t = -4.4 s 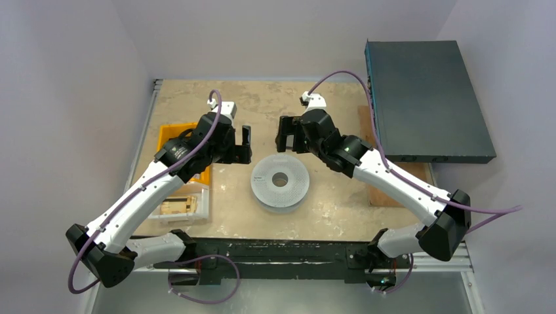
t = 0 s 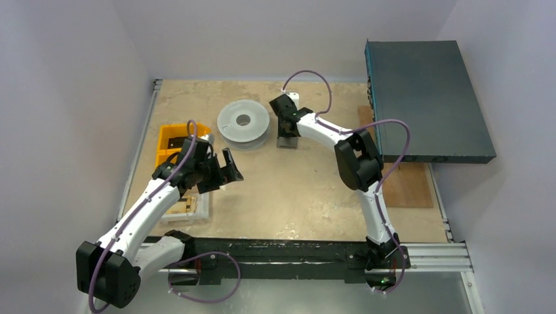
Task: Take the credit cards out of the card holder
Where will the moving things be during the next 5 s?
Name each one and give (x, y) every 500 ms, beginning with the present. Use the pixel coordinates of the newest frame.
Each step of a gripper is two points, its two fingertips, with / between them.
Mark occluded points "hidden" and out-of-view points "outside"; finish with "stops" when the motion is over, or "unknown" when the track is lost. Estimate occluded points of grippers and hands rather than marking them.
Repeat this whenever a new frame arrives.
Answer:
grey card holder: (288, 137) (283, 168) (279, 187) (279, 187) (279, 187) (279, 187) (279, 187) (281, 187) (279, 189) (277, 190) (273, 190)
robot's left gripper: (220, 187)/(242, 177) (229, 189)/(251, 182) (243, 191)/(259, 187) (273, 177)/(284, 177) (274, 183)/(282, 183) (275, 185)/(278, 185) (276, 185)/(276, 185) (269, 186)/(269, 186) (256, 192)/(256, 192) (253, 192)/(253, 192) (248, 192)/(248, 192)
robot's right gripper: (285, 132)/(287, 132) (290, 158)/(290, 158) (272, 178)/(283, 178) (297, 181)/(303, 181) (297, 182)/(302, 183) (294, 183)/(299, 183) (293, 182)/(298, 182) (286, 184)/(294, 184) (268, 185)/(287, 180) (269, 190)/(288, 184) (274, 184)/(293, 179)

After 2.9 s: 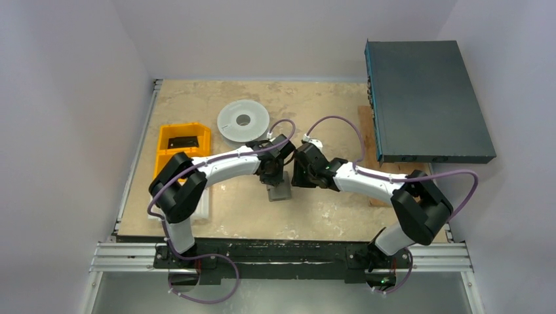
robot's left gripper: (276, 184)/(276, 184) (274, 184)/(274, 184) (256, 192)/(256, 192) (254, 192)/(254, 192) (250, 192)/(250, 192) (243, 193)/(243, 193) stops
robot's right gripper: (293, 181)/(298, 182) (289, 184)/(296, 185) (271, 183)/(289, 180) (267, 190)/(286, 184) (273, 186)/(292, 181) (286, 184)/(298, 182) (292, 191)/(301, 189) (272, 167)/(282, 166) (264, 178)/(272, 176) (267, 186)/(277, 184) (278, 186)/(286, 184)

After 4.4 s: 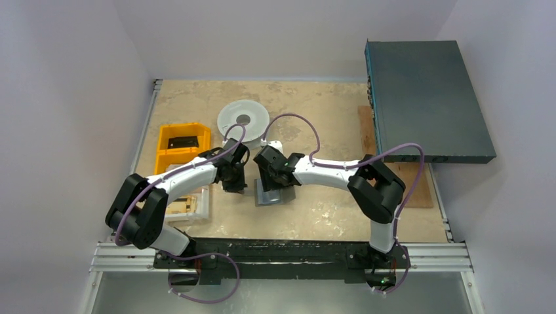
robot's left gripper: (242, 191)/(242, 191) (243, 191)/(243, 191) (243, 191)/(243, 191) (252, 182)/(255, 182) (266, 187)/(267, 187) (269, 191)/(269, 191) (274, 191)/(274, 191) (275, 191)/(275, 191) (272, 187)/(272, 187) (259, 193)/(259, 193) (264, 193)/(264, 193)
robot's right gripper: (267, 186)/(277, 184) (275, 186)/(283, 185) (285, 187)/(293, 186) (286, 188)/(293, 187) (286, 188)/(293, 187) (285, 188)/(293, 187) (279, 189)/(293, 187) (278, 189)/(292, 187) (280, 183)/(284, 183) stops

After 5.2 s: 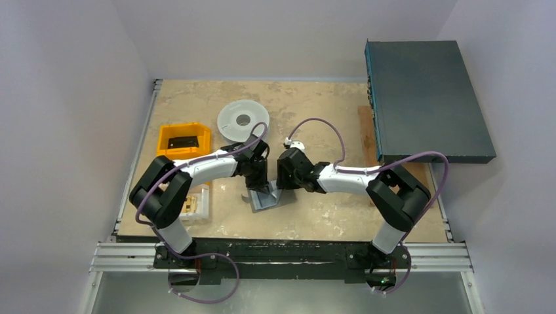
robot's left gripper: (268, 192)/(268, 192) (273, 192)/(273, 192) (273, 192)/(273, 192) (272, 193)/(272, 193) (272, 193)/(272, 193) (272, 193)/(272, 193) (263, 188)/(264, 188) (255, 192)/(255, 192) (262, 192)/(262, 192) stops
robot's right gripper: (277, 185)/(285, 184) (272, 200)/(289, 197) (277, 198)/(286, 196) (281, 190)/(290, 189) (272, 183)/(273, 183) (277, 190)/(277, 190) (279, 192)/(279, 192) (277, 192)/(277, 192) (272, 191)/(277, 191) (270, 190)/(279, 191) (278, 192)/(278, 192)

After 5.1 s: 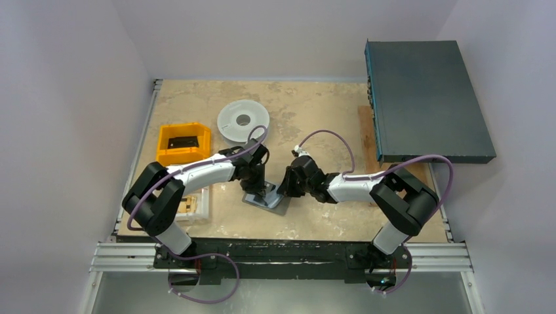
robot's left gripper: (263, 194)/(264, 194) (261, 194)/(261, 194) (270, 195)/(270, 195) (279, 198)/(279, 198) (286, 205)/(286, 205) (277, 199)/(277, 199) (259, 191)/(260, 191) (264, 193)/(264, 193) (260, 194)/(261, 194) (256, 191)/(256, 191) (259, 194)/(259, 194)
robot's right gripper: (278, 192)/(278, 192) (278, 192)/(278, 192) (277, 191)/(278, 191) (284, 184)/(290, 184) (285, 187)/(287, 187) (283, 192)/(284, 192) (274, 194)/(279, 194) (270, 194)/(274, 195) stops

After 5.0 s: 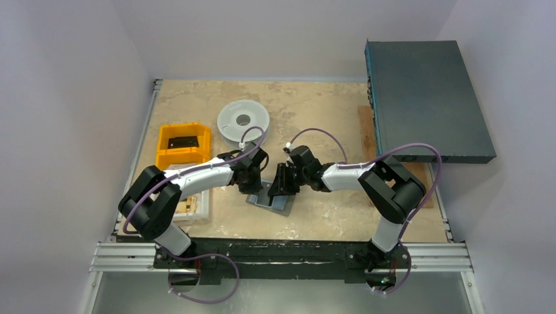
black credit card: (268, 194) (268, 194) (269, 195) (270, 195) (272, 196) (273, 196) (276, 197) (282, 198) (285, 195) (281, 184) (271, 176)
robot's left gripper: (259, 194)/(259, 194) (259, 194)/(259, 194) (259, 193)/(259, 193) (259, 193)/(259, 193) (258, 192)/(258, 192) (258, 192)/(258, 192) (258, 192)/(258, 192) (258, 192)/(258, 192) (258, 191)/(258, 191) (255, 173)/(266, 170) (256, 178)/(264, 174)
robot's right gripper: (269, 194)/(272, 194) (272, 194)/(273, 195) (275, 195)/(276, 195) (275, 194)/(277, 194) (278, 195)/(278, 195) (278, 194)/(281, 195) (277, 195)/(277, 195) (287, 196)/(287, 196) (292, 195)/(292, 195) (285, 179)/(285, 179) (276, 172)/(276, 172)

